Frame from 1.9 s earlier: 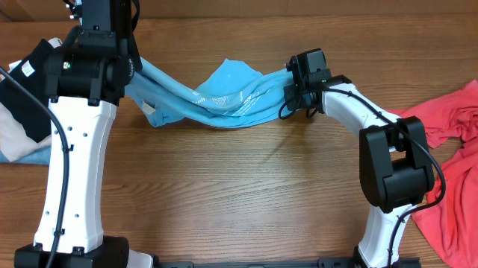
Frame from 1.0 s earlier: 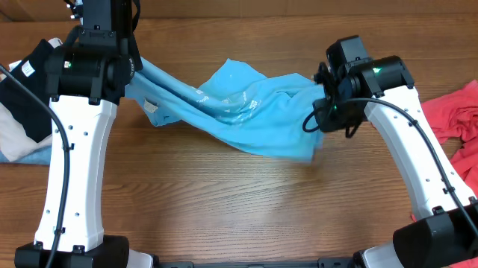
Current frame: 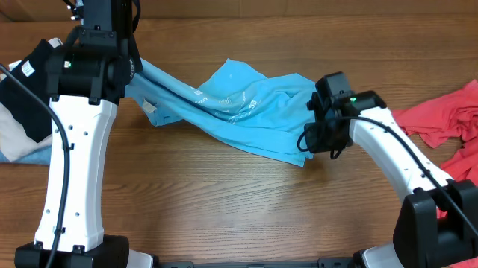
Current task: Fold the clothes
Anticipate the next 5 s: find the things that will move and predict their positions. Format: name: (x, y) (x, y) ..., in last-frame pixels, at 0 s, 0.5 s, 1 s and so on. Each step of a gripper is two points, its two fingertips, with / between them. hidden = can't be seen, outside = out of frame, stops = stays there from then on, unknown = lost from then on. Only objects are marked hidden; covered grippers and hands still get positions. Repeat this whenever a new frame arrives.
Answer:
light blue t-shirt: (232, 112) (232, 112) (231, 110) (228, 103) (232, 108) (242, 117) (242, 122) (242, 122) (242, 122) (242, 122) (239, 119)
robot's right gripper: (308, 147)/(320, 146) (308, 151)/(311, 150) (316, 115)/(316, 115) (328, 108)/(328, 108) (334, 149)/(335, 149) (328, 185)/(332, 185) (319, 193)/(326, 195) (292, 198)/(303, 198) (280, 202)/(296, 198) (277, 203)/(294, 199) (283, 202)/(284, 202)

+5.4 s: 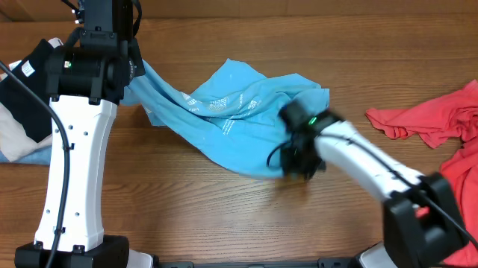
light blue t-shirt: (236, 117) (228, 100) (239, 93) (246, 85) (252, 95) (255, 116) (254, 83) (217, 0) (237, 52) (230, 67) (232, 67)
robot's left gripper: (109, 61)/(109, 61) (109, 62)/(109, 62) (103, 64)/(104, 64) (106, 50)/(106, 50) (43, 44)/(44, 44) (44, 30)/(44, 30) outside outside (128, 74)/(128, 74) (126, 91)/(126, 91) (134, 88)/(134, 88)
robot's right gripper: (295, 166)/(295, 166) (345, 95)/(346, 95) (397, 68)/(397, 68) (404, 64)/(404, 64) (458, 40)/(459, 40) (465, 28)/(465, 28) outside outside (380, 67)/(385, 68) (367, 99)/(374, 100) (344, 101)/(353, 103)

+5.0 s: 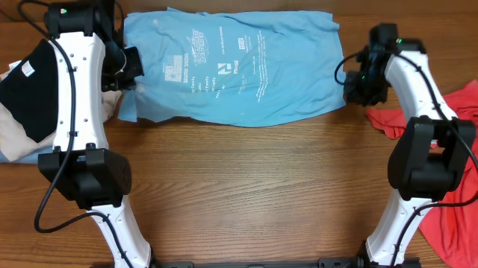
light blue t-shirt: (232, 67) (232, 67) (232, 67) (232, 67) (232, 67) (232, 67) (232, 67) (232, 67) (235, 70) (238, 80) (238, 95)
robot's left gripper: (134, 88)/(134, 88) (134, 86)/(134, 86) (134, 86)/(134, 86) (134, 86)/(134, 86) (134, 86)/(134, 86) (133, 86)/(133, 86) (133, 85)/(133, 85) (126, 87)/(126, 87) (122, 90)/(122, 90) (121, 110)/(121, 110) (117, 151)/(118, 151)
robot's right gripper: (344, 101)/(353, 103) (329, 105)/(343, 108) (328, 103)/(341, 106) (330, 102)/(335, 104) (331, 107)/(336, 109) (333, 102)/(338, 103) (336, 99)/(337, 99) (358, 104)/(358, 104) (371, 120)/(372, 120) (374, 128)/(374, 128) (375, 150)/(376, 150)

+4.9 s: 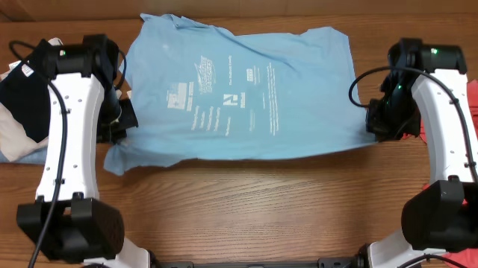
robot's left gripper: (117, 144)/(117, 144) (120, 167)/(120, 167) (128, 127)/(128, 127) (131, 109)/(131, 109) (132, 95)/(132, 95) (136, 96)/(136, 96) (127, 102)/(145, 91) (135, 137)/(150, 130) (136, 136)/(151, 129) (139, 142)/(152, 135) (138, 142)/(152, 135)
robot's right gripper: (378, 142)/(378, 142) (370, 168)/(370, 168) (367, 122)/(367, 122) (360, 114)/(360, 114) (359, 103)/(359, 103) (362, 100)/(362, 101) (359, 97)/(368, 100) (355, 125)/(363, 128) (349, 129)/(356, 131) stops

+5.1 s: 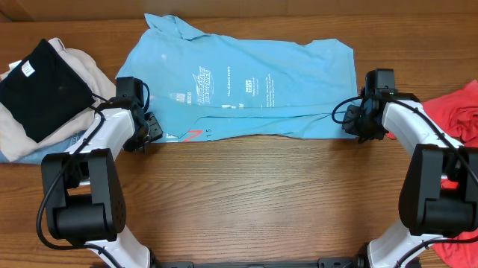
robot's left gripper: (138, 142)/(152, 135) (138, 143)/(152, 135) (140, 142)/(150, 137) (145, 140)/(145, 140) stops
robot's right gripper: (349, 128)/(357, 131) (347, 136)/(354, 138) (352, 137)/(353, 137) (358, 140)/(358, 140) (359, 141)/(359, 141) (361, 142)/(362, 143) (362, 139)/(364, 140) (357, 139)/(364, 141) (354, 140)/(361, 142) (352, 143)/(360, 145) (353, 145)/(359, 147)

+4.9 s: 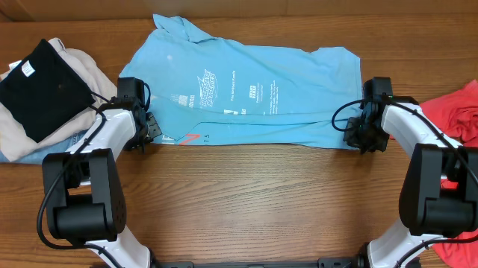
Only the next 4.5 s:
light blue t-shirt: (240, 92) (240, 92) (240, 92) (242, 96) (243, 96) (242, 97) (236, 110) (235, 118) stops
robot's left gripper: (142, 139)/(142, 139) (142, 139)/(142, 139) (142, 139)/(142, 139) (142, 139)/(142, 139) (142, 139)/(142, 139) (141, 142)/(141, 142) (135, 169)/(135, 169) (131, 183)/(131, 183) (132, 160)/(134, 160) (134, 164)/(138, 163)
robot's right gripper: (353, 145)/(359, 146) (353, 146)/(359, 147) (354, 147)/(355, 147) (369, 150)/(369, 150) (377, 147)/(377, 147) (363, 143)/(366, 144) (364, 163)/(364, 163) (366, 175)/(366, 175) (371, 149)/(374, 150) (368, 144)/(376, 147)

